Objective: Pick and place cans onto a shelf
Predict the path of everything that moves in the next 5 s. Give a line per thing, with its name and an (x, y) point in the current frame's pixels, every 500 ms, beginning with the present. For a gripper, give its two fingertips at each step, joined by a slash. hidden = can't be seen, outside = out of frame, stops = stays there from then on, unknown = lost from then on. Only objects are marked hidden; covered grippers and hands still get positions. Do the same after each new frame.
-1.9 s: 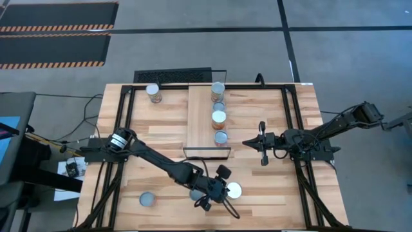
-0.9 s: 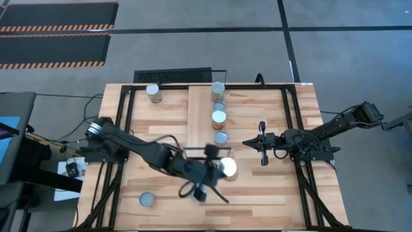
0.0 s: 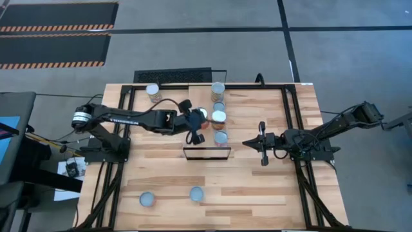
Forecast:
short can with orange label: (147, 199) (147, 199) (147, 199) (147, 199) (147, 199) (147, 199) (147, 199) hidden hidden hidden (183, 190)
robot's left gripper: (204, 120)/(204, 120) (204, 121)/(204, 121) (204, 120)/(204, 120) (202, 121)/(202, 121) (204, 121)/(204, 122) (206, 124)/(206, 125) (191, 160)/(191, 161) (163, 191)/(163, 191) (149, 203)/(151, 206) (150, 200)/(151, 203) (173, 200)/(173, 200)

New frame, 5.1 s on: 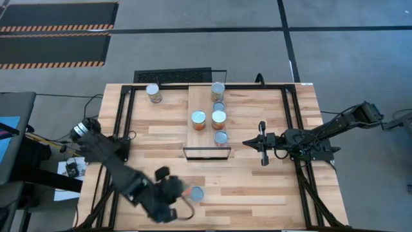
short can with orange label: (183, 190) hidden hidden hidden (202, 134) (201, 135) (200, 135) (201, 136) stops
robot's left gripper: (181, 194)/(181, 194) (203, 143)/(203, 143) (203, 134)/(203, 134) (205, 138)/(205, 138) (206, 137)/(206, 137) (206, 137)/(206, 137) (205, 131)/(205, 131) (206, 134)/(206, 134) (205, 134)/(206, 134) (205, 134)/(207, 135) (206, 131)/(206, 131)

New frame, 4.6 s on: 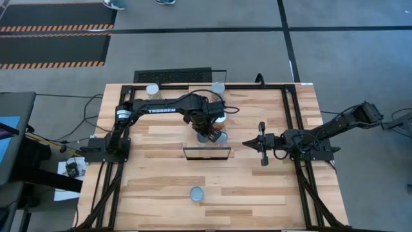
robot's left gripper: (205, 134)/(207, 135) (206, 131)/(206, 131) (203, 133)/(203, 133) (209, 128)/(209, 128) (200, 110)/(200, 110) (199, 114)/(199, 114) (201, 115)/(201, 115) (202, 116)/(202, 116) (205, 111)/(205, 111) (198, 129)/(198, 129) (188, 170)/(188, 170)
robot's right gripper: (243, 144)/(243, 143) (243, 144)/(243, 143) (243, 147)/(243, 147) (246, 154)/(246, 153) (245, 150)/(245, 149) (242, 141)/(242, 141) (241, 136)/(241, 135) (240, 132)/(240, 131) (241, 126)/(241, 126) (243, 123)/(243, 123) (243, 124)/(243, 124)

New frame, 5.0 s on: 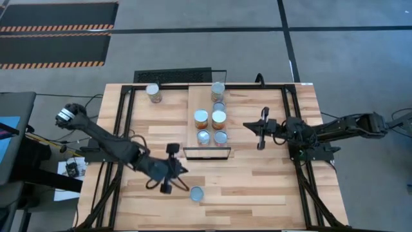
short can with pink label: (196, 194) (196, 194) (196, 194) (196, 194) (196, 194) (196, 194) (196, 194) (196, 193) (192, 190) hidden (187, 182)
robot's left gripper: (188, 170)/(188, 170) (192, 194)/(191, 197) (195, 196)/(193, 200) (196, 194)/(194, 197) (193, 194)/(193, 194) (198, 191)/(197, 193) (199, 195)/(199, 195) (196, 194)/(196, 194) (194, 191)/(194, 191) (188, 182)/(188, 182) (185, 187)/(183, 190)

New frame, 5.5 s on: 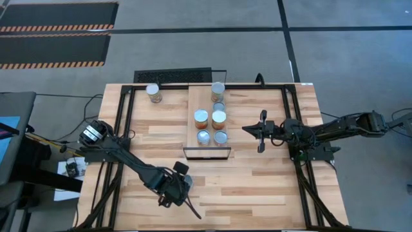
short can with pink label: (186, 182) (185, 182) (187, 158) (187, 107) (189, 103) (195, 104) (198, 107) (199, 109) stops
robot's left gripper: (183, 183)/(181, 187) (184, 189)/(184, 189) (186, 164)/(186, 164) (185, 106)/(185, 106) (191, 106)/(191, 106) (198, 108)/(198, 108) (199, 112)/(199, 113) (199, 111)/(199, 112) (195, 105)/(195, 106) (188, 111)/(188, 111) (192, 110)/(192, 110)

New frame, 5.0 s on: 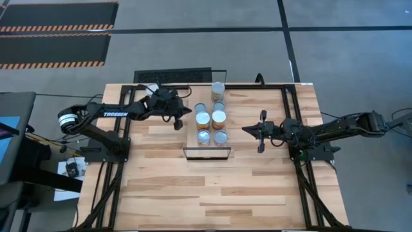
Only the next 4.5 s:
tall can with beige label: (154, 93) (154, 93) (154, 93) (154, 93) (154, 93) hidden hidden (154, 94) (169, 94) (193, 87)
robot's left gripper: (192, 110)/(192, 110) (194, 106)/(194, 106) (193, 105)/(193, 105) (173, 101)/(173, 101) (158, 97)/(158, 97) (154, 92)/(157, 96) (153, 91)/(155, 94) (155, 95)/(155, 95) (165, 96)/(165, 96) (188, 88)/(188, 88)

